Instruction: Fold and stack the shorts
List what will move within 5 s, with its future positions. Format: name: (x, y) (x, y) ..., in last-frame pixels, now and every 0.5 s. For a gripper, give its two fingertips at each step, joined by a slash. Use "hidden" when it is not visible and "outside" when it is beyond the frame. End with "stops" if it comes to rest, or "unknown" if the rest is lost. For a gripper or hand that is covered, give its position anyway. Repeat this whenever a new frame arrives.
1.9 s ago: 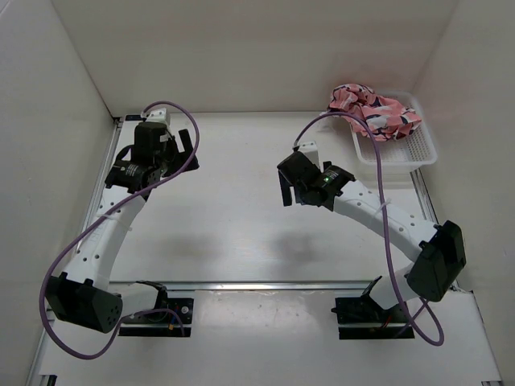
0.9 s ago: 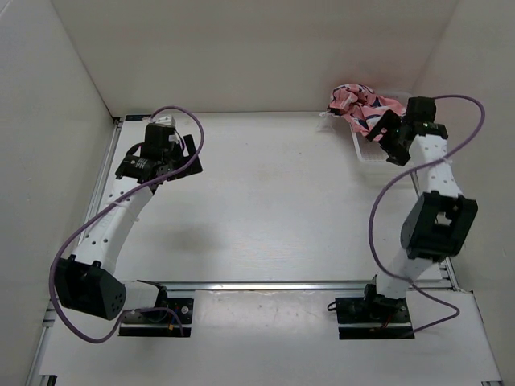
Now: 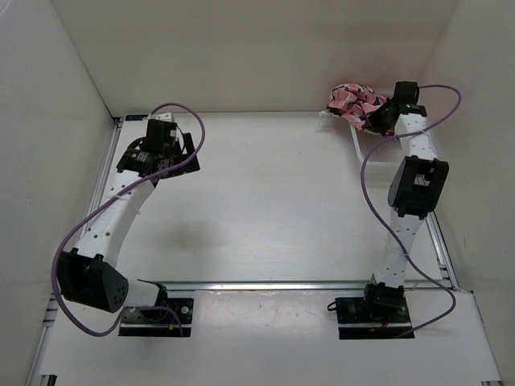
pink shark-print shorts: (372, 111) (359, 117) (317, 172) (278, 225) (278, 225) (248, 147) (244, 162) (233, 173) (230, 175) (237, 180) (249, 198)
robot's left gripper: (167, 172)/(194, 165) (169, 165)/(196, 157) (150, 149)/(177, 138) (182, 179)/(207, 171) (211, 204)/(211, 204) (178, 130)/(178, 130) (207, 160)/(227, 157) (183, 156)/(187, 154) (156, 186)/(167, 175) (156, 185)/(167, 174) (162, 212)/(174, 199)
robot's right gripper: (365, 126)/(365, 126) (358, 72)/(358, 72) (267, 165)/(269, 164) (274, 210)/(300, 209) (246, 226)/(249, 226) (263, 96)/(263, 96) (312, 132)/(341, 131) (287, 196)/(294, 197) (223, 242)/(242, 232) (269, 234)/(269, 234) (298, 249)/(327, 247)

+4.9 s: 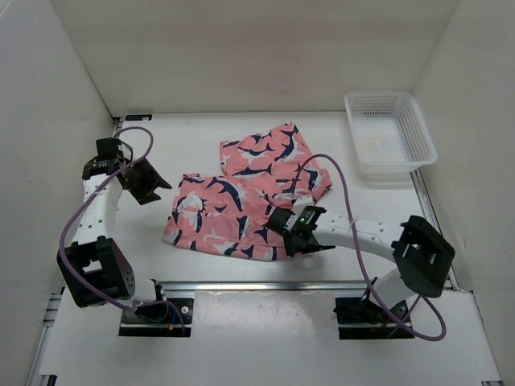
pink shark-print shorts: (249, 198) (249, 198) (249, 194) (248, 180) (248, 163) (251, 173) (251, 181) (251, 175) (251, 162) (287, 173) (307, 196)
robot's left gripper: (160, 197)/(170, 186) (164, 229)/(176, 217) (173, 224)/(173, 224) (173, 199)/(173, 199) (159, 114)/(159, 114) (175, 217)/(181, 211) (171, 246)/(186, 229) (182, 235)/(182, 235) (178, 194)/(178, 194) (119, 91)/(119, 91) (198, 173)/(198, 173)
robot's right gripper: (298, 249)/(326, 244) (296, 240)/(320, 252) (297, 241)/(307, 258) (305, 213)/(305, 213) (323, 128)/(323, 128) (315, 223)/(330, 233) (305, 213)/(320, 230) (301, 216)/(314, 231) (303, 185)/(303, 185) (335, 115)/(335, 115) (340, 192)/(340, 192)

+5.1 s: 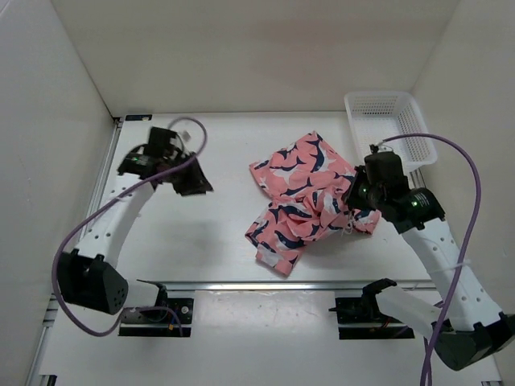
pink shark-print shorts: (307, 199) (307, 199) (307, 199) (296, 180) (259, 154) (246, 177) (246, 183) stops
robot's left gripper: (206, 191)/(213, 188) (245, 248)/(269, 252) (268, 242)/(271, 242) (243, 188)/(243, 188) (184, 126)/(184, 126) (179, 223)/(194, 214) (168, 250)/(184, 235) (169, 228)/(174, 223) (158, 223)/(173, 207) (157, 219)/(163, 213) (160, 215)/(160, 215)
robot's right gripper: (343, 196)/(343, 196) (347, 204)/(347, 204) (347, 204)/(347, 204) (340, 193)/(340, 193) (326, 132)/(326, 132) (296, 235)/(317, 239) (300, 234)/(313, 245) (293, 225)/(306, 239) (287, 226)/(300, 240) (288, 224)/(301, 239) (286, 228)/(297, 243)

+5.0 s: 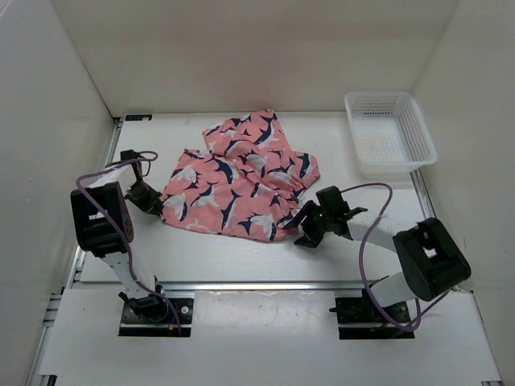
pink shark-print shorts: (243, 183) (244, 166) (238, 145) (217, 173) (219, 205) (240, 192) (249, 194) (265, 214) (272, 224) (275, 230) (276, 232)
robot's left gripper: (160, 214)/(160, 214) (160, 201)/(160, 201) (120, 101)/(120, 101) (59, 91)/(59, 91) (141, 70)/(141, 70) (164, 111)/(164, 111) (186, 140)/(186, 140) (211, 236)/(211, 236) (208, 241)/(208, 241) (206, 277)/(220, 273) (205, 263)/(229, 254)
robot's right gripper: (284, 228)/(294, 241) (290, 213)/(290, 213) (319, 146)/(319, 146) (357, 167)/(357, 167) (306, 157)/(306, 157) (299, 148)/(299, 148) (316, 163)/(316, 163) (335, 208)/(335, 208) (346, 203)/(346, 203) (348, 219)/(351, 221) (338, 217)/(360, 230)

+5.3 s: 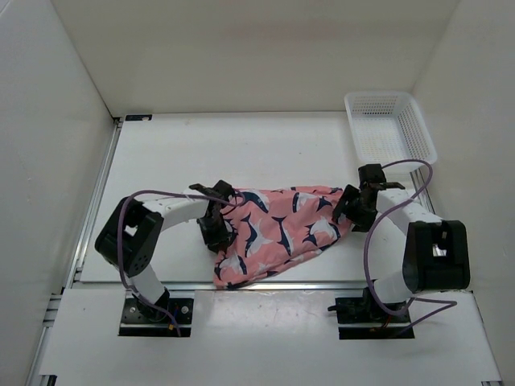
pink shark-print shorts: (276, 232) (245, 209) (236, 203) (237, 202) (244, 197) (249, 199) stops
robot's left gripper: (220, 253)/(224, 252) (193, 200)/(198, 197) (150, 222)/(169, 206) (169, 223)/(169, 223) (164, 190)/(164, 190) (175, 230)/(184, 223) (173, 215)/(179, 210) (170, 232)/(188, 220) (190, 233)/(194, 230) (187, 229)/(187, 229) (187, 229)/(187, 229)
robot's right gripper: (334, 218)/(352, 229) (299, 231)/(306, 234) (298, 224)/(311, 230) (307, 228)/(307, 228) (317, 189)/(317, 189) (325, 220)/(338, 227) (316, 223)/(329, 230) (323, 225)/(323, 225) (323, 225)/(324, 225) (317, 220)/(334, 227) (319, 194)/(320, 194)

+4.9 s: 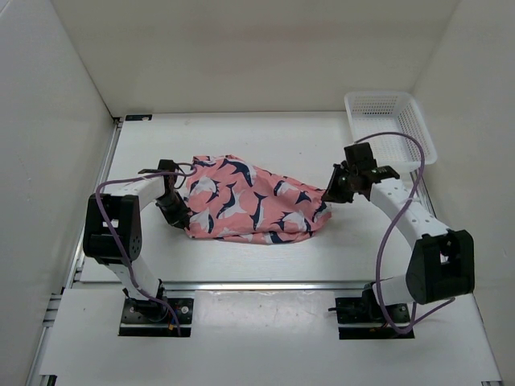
pink shark-print shorts: (249, 202) (249, 202) (249, 202) (249, 202) (255, 204) (268, 209) (267, 207) (254, 208) (244, 213) (234, 214) (229, 214)
robot's left gripper: (187, 229)/(187, 229) (187, 229)/(187, 229) (187, 229)/(187, 229) (187, 229)/(187, 229) (194, 232)/(194, 232) (206, 211)/(206, 211) (206, 211)/(206, 211) (207, 210)/(207, 210) (207, 209)/(207, 209) (204, 208)/(204, 208) (196, 208)/(196, 208)
robot's right gripper: (322, 198)/(324, 199) (313, 207)/(313, 207) (317, 190)/(339, 199) (314, 222)/(325, 228) (327, 219)/(327, 219) (346, 214)/(346, 214) (346, 198)/(346, 198) (274, 186)/(274, 186) (240, 198)/(240, 198) (228, 193)/(228, 193) (222, 187)/(222, 187)

